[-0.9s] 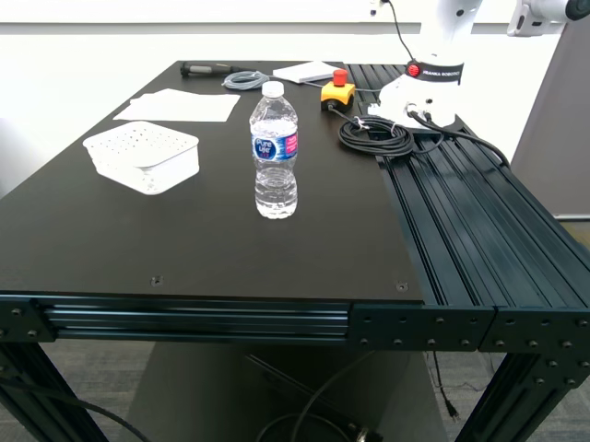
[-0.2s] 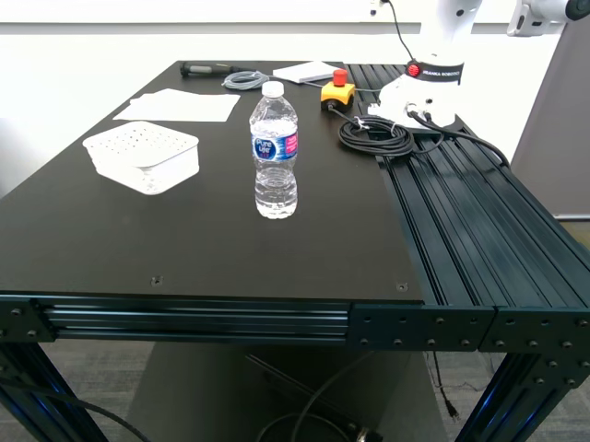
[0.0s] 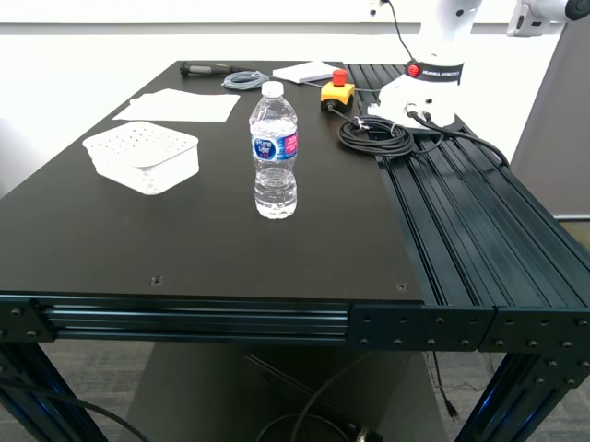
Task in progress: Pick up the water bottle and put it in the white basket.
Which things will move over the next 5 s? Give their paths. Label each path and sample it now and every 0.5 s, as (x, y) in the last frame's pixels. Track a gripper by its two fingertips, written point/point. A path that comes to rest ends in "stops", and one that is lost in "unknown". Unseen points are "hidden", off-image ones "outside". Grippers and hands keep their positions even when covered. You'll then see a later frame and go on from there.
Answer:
clear plastic water bottle: (275, 152) (275, 152) (275, 152) (275, 152) (274, 150) (270, 146) (266, 141) (215, 72) (141, 48) (117, 78) (119, 81)
black robot gripper: outside outside outside outside (263, 107)/(262, 96) (265, 103)/(264, 94) (268, 99)/(266, 91) outside (129, 21)/(127, 16) (124, 36)/(123, 30) (126, 39)/(124, 33)

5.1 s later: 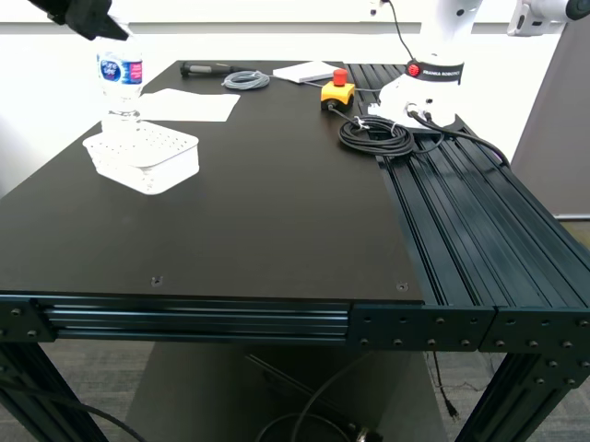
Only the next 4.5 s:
clear plastic water bottle: (121, 80) (148, 116) (143, 133) (130, 145) stops

